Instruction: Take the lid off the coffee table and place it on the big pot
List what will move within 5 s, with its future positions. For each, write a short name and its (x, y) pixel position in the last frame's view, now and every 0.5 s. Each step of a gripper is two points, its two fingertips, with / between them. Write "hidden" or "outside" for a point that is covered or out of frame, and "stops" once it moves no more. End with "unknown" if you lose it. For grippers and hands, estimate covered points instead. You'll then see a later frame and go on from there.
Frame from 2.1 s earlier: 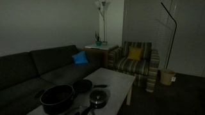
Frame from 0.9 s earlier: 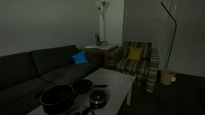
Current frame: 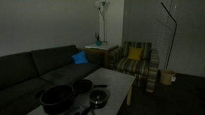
gripper: outside outside outside (3, 28)/outside (19, 54)/(13, 51) (24, 53)/(17, 50) (39, 65)/(32, 61) (59, 77)/(49, 71) (61, 79)/(51, 73) (65, 85)/(53, 80) (70, 95)/(58, 90)

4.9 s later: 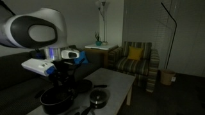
gripper: (70, 94)/(57, 89) (69, 99)/(56, 94) (69, 97)/(56, 93) (71, 109)/(59, 104) (75, 114)/(63, 108) (75, 112)/(63, 107) (77, 112)/(65, 107) (79, 113)/(68, 108) (82, 114)/(71, 109) outside/(73, 110) outside/(73, 112)

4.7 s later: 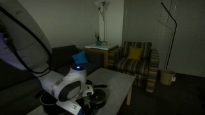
gripper: outside/(73, 110) outside/(73, 112) outside/(72, 112) outside/(72, 114) outside outside outside outside outside/(76, 114) (80, 114)/(76, 111) outside

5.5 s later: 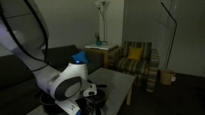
large glass lid with black knob: (79, 114) (77, 113) (72, 111) (65, 108) (58, 104) (56, 101) (55, 98) (53, 96) (54, 94) (56, 92) (54, 91)
gripper: outside (81, 110)/(77, 107) (78, 107)/(74, 104) (70, 104)/(65, 102) (62, 99)/(57, 98) (61, 94)/(55, 93) (58, 87)/(53, 87) (58, 89)/(52, 89) (58, 90)/(53, 89) (59, 86)/(54, 86) (58, 85)/(52, 86)

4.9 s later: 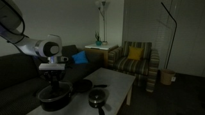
gripper: (58, 85)/(53, 85) (54, 86)/(49, 87) (49, 85)/(44, 86) (55, 83)/(50, 84) (56, 83)/(51, 84) (57, 83)/(52, 84) (59, 82)/(54, 83) (59, 82)/(55, 83) (57, 83)/(52, 84) stops

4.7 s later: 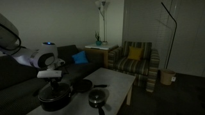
gripper: (58, 85)/(53, 85) (58, 85)/(53, 86) (58, 86)/(53, 86) (58, 87)/(49, 88) (60, 85)/(48, 87) (60, 80)/(49, 82) (60, 81)/(48, 82) (60, 84)/(48, 85) (57, 86)/(50, 88) (57, 87)/(52, 88) (55, 89)/(50, 90)

